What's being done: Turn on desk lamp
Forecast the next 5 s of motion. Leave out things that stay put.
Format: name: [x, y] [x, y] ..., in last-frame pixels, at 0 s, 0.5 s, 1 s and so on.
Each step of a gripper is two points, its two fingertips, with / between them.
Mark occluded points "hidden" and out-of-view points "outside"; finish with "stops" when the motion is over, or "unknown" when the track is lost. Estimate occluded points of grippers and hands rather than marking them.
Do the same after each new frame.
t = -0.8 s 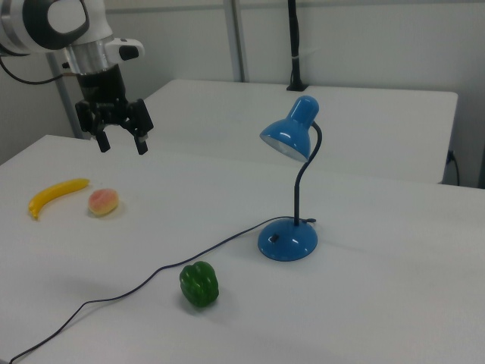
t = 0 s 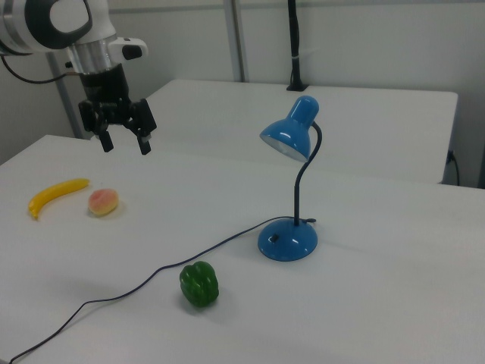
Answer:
black robot gripper: [109, 150]/[145, 153] [116, 153]/[139, 155] [124, 156]/[133, 157] [142, 174]/[146, 174] [168, 201]/[172, 200] [194, 227]/[199, 226] [219, 230]/[223, 229] [243, 234]/[247, 233] [268, 237]/[271, 236] [270, 238]/[274, 236] [272, 238]/[276, 236]

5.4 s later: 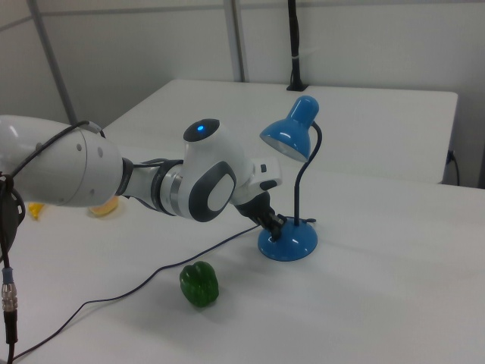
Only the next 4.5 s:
black robot gripper: [274, 238]/[278, 237] [275, 238]/[279, 237] [275, 238]/[279, 237] [276, 238]/[280, 237] [262, 240]/[267, 238] [228, 225]/[233, 224] [188, 203]/[193, 202] [156, 184]/[163, 184] [125, 165]/[133, 167] [105, 161]/[136, 167]

